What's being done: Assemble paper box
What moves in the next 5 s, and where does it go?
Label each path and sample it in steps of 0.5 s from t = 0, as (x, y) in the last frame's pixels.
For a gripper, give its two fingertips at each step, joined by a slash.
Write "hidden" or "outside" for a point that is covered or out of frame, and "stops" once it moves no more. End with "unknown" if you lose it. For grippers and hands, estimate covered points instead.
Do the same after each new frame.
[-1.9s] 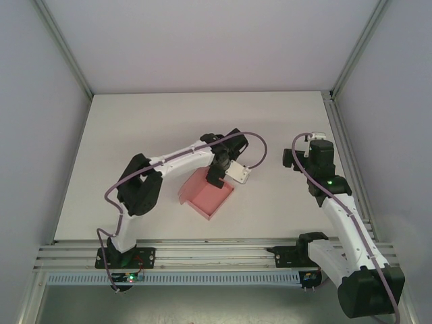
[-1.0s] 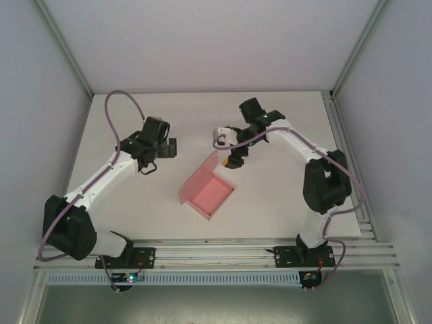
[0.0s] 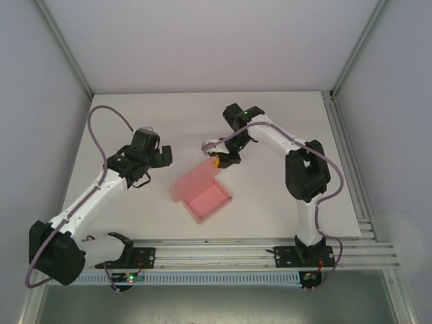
pink paper box: (203, 190) (207, 184) (212, 177) (217, 170) (218, 162) (218, 151) (218, 141) (218, 147) (218, 154) stops
robot's left gripper: (139, 154)/(165, 151) (164, 151)/(185, 163) (188, 154)/(196, 169) (192, 155)/(195, 160) (190, 145)/(191, 145) (198, 126)/(199, 126) (200, 129)/(200, 128) (199, 139)/(200, 139) (202, 145)/(203, 145) (200, 159)/(206, 159) (181, 163)/(203, 164)
robot's right gripper: (215, 167)/(214, 165) (237, 155)/(237, 154) (239, 156)/(239, 155) (239, 152)/(239, 152) (236, 142)/(236, 141) (234, 123)/(234, 124) (231, 130)/(232, 130) (232, 139)/(233, 139) (235, 145)/(235, 145) (235, 148)/(236, 148) (235, 149)/(236, 149)

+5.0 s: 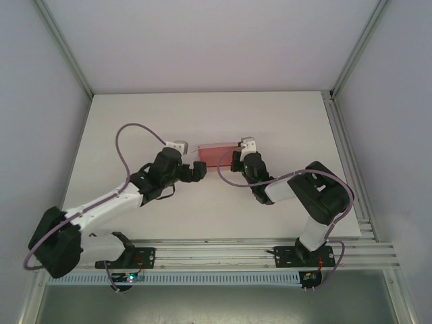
pink paper box: (218, 157) (217, 157) (217, 156) (216, 156) (216, 157) (216, 160) (215, 164) (215, 166) (214, 166) (214, 161) (216, 153)
robot's left gripper: (181, 162)/(203, 164) (181, 141)/(202, 133) (195, 153)/(211, 147) (200, 152)/(210, 148) (200, 152)/(209, 149) (200, 152)/(207, 150) (200, 156)/(206, 154) (198, 160)/(201, 158) (199, 160)/(201, 158) (191, 158)/(199, 154) (197, 136)/(217, 152)
robot's right gripper: (235, 149)/(236, 149) (234, 150)/(234, 150) (230, 161)/(235, 159) (227, 172)/(245, 162) (225, 141)/(242, 138) (227, 151)/(234, 151) (227, 155)/(239, 157) (229, 158)/(239, 163) (222, 156)/(229, 162) (223, 156)/(226, 159) (230, 140)/(233, 145)

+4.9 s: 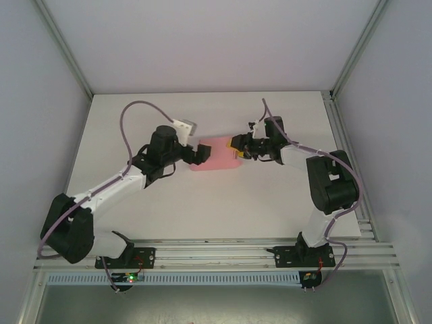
pink paper box: (216, 154) (218, 149) (219, 144) (221, 146) (220, 155) (213, 178) (210, 183) stops
robot's left gripper: (188, 136)/(209, 145) (203, 141)/(215, 165) (205, 140)/(212, 163) (209, 143)/(212, 153) (207, 152)/(210, 162) (203, 174)/(204, 185) (202, 178)/(203, 191) (201, 170)/(203, 191) (192, 175)/(194, 192) (194, 176)/(197, 188) (195, 177)/(198, 187)
robot's right gripper: (228, 145)/(231, 148) (231, 137)/(233, 143) (231, 135)/(233, 142) (229, 138)/(231, 147) (239, 128)/(252, 142) (255, 123)/(278, 122) (240, 145)/(260, 134) (236, 158)/(251, 145) (229, 179)/(238, 169) (232, 172)/(233, 171) (227, 166)/(227, 166)

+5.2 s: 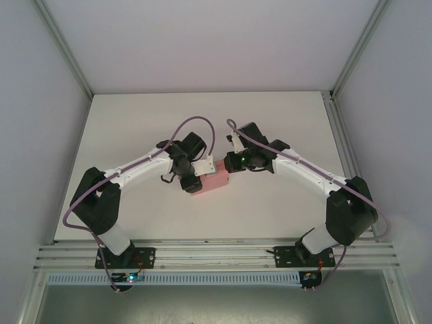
pink paper box: (208, 178) (207, 178) (205, 179) (204, 179) (203, 178) (203, 177) (201, 175) (197, 172) (196, 172) (197, 175) (199, 177)
robot's left gripper: (195, 177)/(198, 187) (195, 174)/(199, 185) (196, 167)/(203, 184) (179, 147)/(198, 165) (166, 168)/(182, 176) (175, 173)/(182, 178) (179, 169)/(180, 169) (177, 162)/(177, 162) (175, 163)/(175, 163) (175, 161)/(175, 161) (178, 171)/(179, 171)
robot's right gripper: (224, 165)/(224, 165) (225, 164)/(225, 164) (221, 164)/(222, 164) (222, 163)/(223, 162) (219, 163)/(220, 162) (219, 163)/(220, 163) (219, 163)/(220, 163) (216, 166)/(217, 166) (214, 166)/(215, 166) (213, 165)/(214, 165) (216, 171)/(218, 170)

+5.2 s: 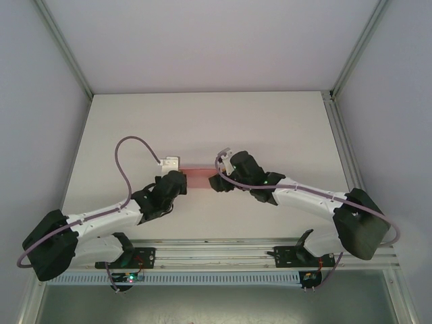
pink paper box: (199, 178) (201, 178) (201, 177) (201, 177) (202, 177) (202, 176) (202, 176) (203, 176) (206, 174) (207, 174) (204, 177)
robot's left gripper: (179, 172)/(179, 172) (180, 171)/(180, 171) (179, 174)/(185, 174) (164, 178)/(187, 173) (176, 184)/(192, 173) (170, 176)/(184, 163) (178, 181)/(185, 173) (181, 180)/(187, 178) (185, 179)/(191, 178) (186, 180)/(193, 179) (156, 166)/(180, 162)
robot's right gripper: (210, 178)/(221, 171) (209, 161)/(225, 157) (211, 165)/(220, 165) (211, 161)/(217, 162) (214, 162)/(219, 163) (214, 162)/(218, 163) (215, 161)/(218, 162) (215, 161)/(216, 161) (219, 159)/(219, 159) (221, 159)/(222, 159) (212, 160)/(219, 160)

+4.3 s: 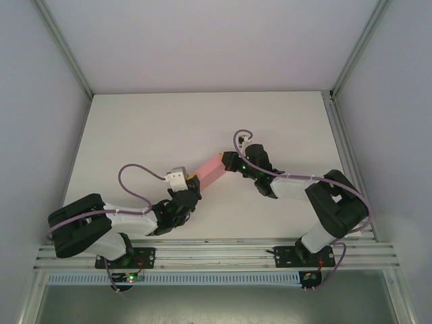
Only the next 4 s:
pink paper box: (208, 173) (205, 175) (202, 178) (199, 180) (199, 177) (210, 158) (225, 163) (227, 169) (227, 169)
robot's left gripper: (188, 178)/(193, 177) (164, 178)/(185, 176) (134, 153)/(158, 144) (134, 165)/(156, 154) (130, 170)/(152, 159) (126, 172)/(148, 160) (124, 175)/(146, 163) (115, 168)/(138, 157) (117, 165)/(142, 160)
robot's right gripper: (222, 157)/(223, 157) (215, 160)/(218, 160) (203, 152)/(217, 138) (204, 180)/(194, 157) (205, 179)/(199, 170) (214, 151)/(213, 142) (225, 176)/(226, 159) (248, 144)/(269, 128) (275, 151)/(299, 148)

